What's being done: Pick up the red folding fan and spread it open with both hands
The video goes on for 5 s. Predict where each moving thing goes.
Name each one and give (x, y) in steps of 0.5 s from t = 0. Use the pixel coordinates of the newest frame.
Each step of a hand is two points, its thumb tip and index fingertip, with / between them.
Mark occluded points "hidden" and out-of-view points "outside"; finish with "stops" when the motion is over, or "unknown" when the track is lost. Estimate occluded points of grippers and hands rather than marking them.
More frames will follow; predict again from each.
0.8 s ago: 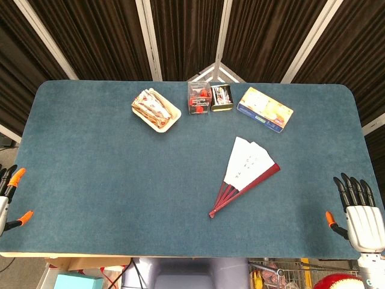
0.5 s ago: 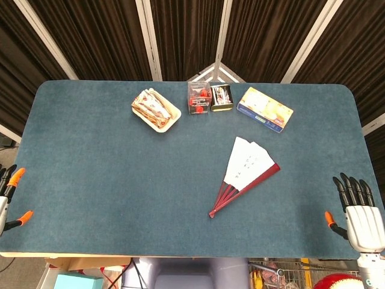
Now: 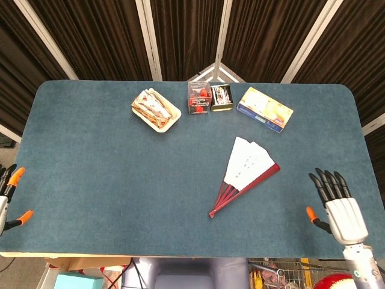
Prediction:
red and white folding fan: (247, 170) (247, 170) (247, 170) (247, 170) (247, 171) (246, 172) (243, 169) (236, 163) (224, 155) (214, 146) (209, 143)
left robot hand: (32, 211)/(24, 169) (33, 211)/(25, 168) (33, 210)/(25, 168) (32, 210)/(25, 167) (33, 210)/(25, 167) (33, 210)/(25, 167) (34, 209)/(26, 166) (42, 200)/(35, 156) (70, 181)/(68, 137) (112, 170)/(116, 129) (141, 168)/(145, 136)
right robot hand: (308, 208)/(310, 175) (274, 210)/(268, 185) (248, 211)/(237, 192) (237, 208)/(229, 191) (235, 203)/(230, 190) (234, 201)/(229, 192) (229, 191)/(225, 184) (224, 170)/(220, 164) (216, 148)/(212, 144) (204, 137)/(201, 132) (199, 132)/(196, 127)

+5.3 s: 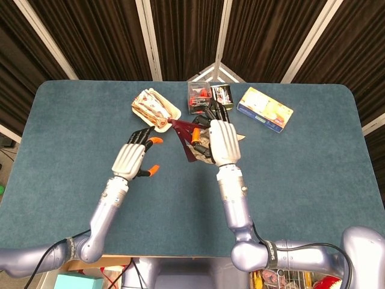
red and white folding fan: (206, 141) (199, 138) (189, 145) (190, 144) (196, 142) (210, 137) (219, 135) (227, 134) (231, 139) (226, 147) (224, 163)
left robot hand: (158, 166)/(162, 141) (169, 168)/(173, 142) (181, 169)/(176, 144) (171, 163)/(168, 148) (155, 155)/(153, 142) (134, 145)/(134, 134) (129, 139)/(128, 129) (135, 135)/(135, 127) (142, 136)/(141, 128) (138, 146)/(138, 139) (129, 154)/(131, 136)
right robot hand: (197, 129)/(194, 124) (195, 123)/(194, 116) (187, 128)/(187, 120) (197, 125)/(197, 117) (216, 121)/(215, 113) (239, 121)/(237, 115) (253, 123)/(250, 119) (261, 124)/(257, 120) (265, 131)/(262, 126) (264, 143)/(260, 139) (256, 166)/(256, 143)

